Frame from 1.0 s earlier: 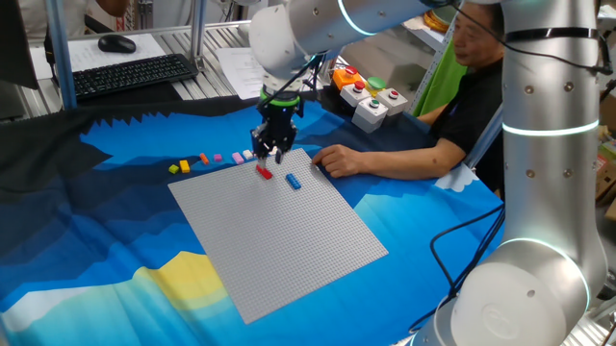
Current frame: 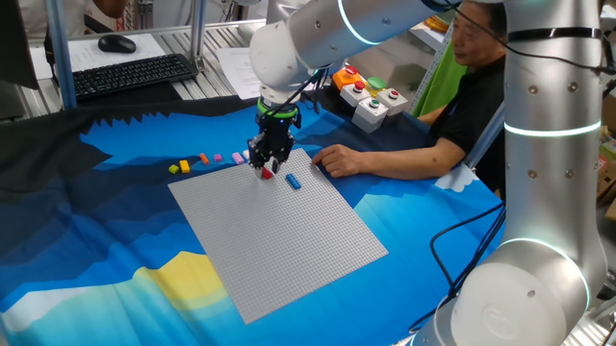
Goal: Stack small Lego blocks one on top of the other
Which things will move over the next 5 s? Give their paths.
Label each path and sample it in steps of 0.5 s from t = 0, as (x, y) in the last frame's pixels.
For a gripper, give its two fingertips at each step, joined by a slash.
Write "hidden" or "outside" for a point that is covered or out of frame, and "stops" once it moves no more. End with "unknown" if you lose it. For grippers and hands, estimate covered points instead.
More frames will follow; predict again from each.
red Lego brick: (264, 172) (264, 172) (265, 171) (280, 163) (289, 164) (289, 169) (282, 178) (279, 183) stops
gripper: (259, 175)/(272, 172) (260, 175)/(269, 173) (264, 172)/(268, 171) (277, 165)/(281, 163) (293, 169)/(297, 168) (286, 171)/(290, 170) (278, 180)/(283, 179) (278, 187)/(282, 185) stops

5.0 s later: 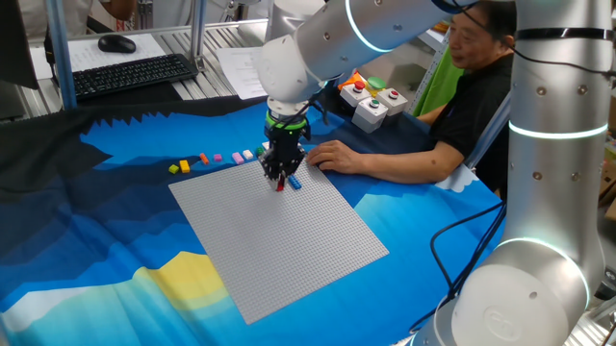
gripper: (276, 186)/(280, 185) (275, 185)/(280, 184) (274, 185)/(279, 183) (274, 185)/(279, 184) (274, 186)/(279, 184) (272, 183)/(284, 180) (273, 181)/(283, 178) (277, 178)/(277, 178) (275, 180)/(275, 180) (274, 173)/(274, 173) (276, 157)/(276, 157)

